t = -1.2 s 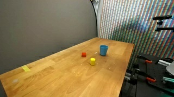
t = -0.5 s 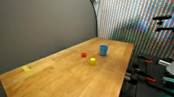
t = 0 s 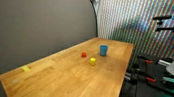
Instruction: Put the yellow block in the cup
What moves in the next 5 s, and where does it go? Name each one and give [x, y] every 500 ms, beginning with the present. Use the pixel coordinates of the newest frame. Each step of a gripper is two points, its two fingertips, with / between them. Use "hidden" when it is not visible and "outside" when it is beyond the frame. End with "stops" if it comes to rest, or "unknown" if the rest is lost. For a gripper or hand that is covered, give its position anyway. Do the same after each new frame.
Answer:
yellow hexagonal block: [93, 61] [93, 61] [93, 61] [93, 61] [93, 61] [92, 58] [91, 55] [92, 43] [101, 35] [108, 36] [108, 38]
gripper: outside [108, 18]/[102, 18] [99, 40]/[91, 44] [99, 53]/[90, 58] [98, 58]/[90, 64] [98, 59]/[92, 65] [96, 61]/[93, 64] [93, 44]/[89, 45] [106, 36]/[101, 37] [111, 38]/[106, 40] [111, 40]/[107, 41]

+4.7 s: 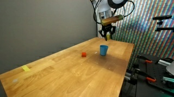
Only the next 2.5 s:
gripper: [111, 39]/[106, 40] [111, 40]/[106, 42] [110, 42]/[105, 43] [111, 41]/[103, 44] [110, 40]/[101, 43] [110, 26]/[103, 29]

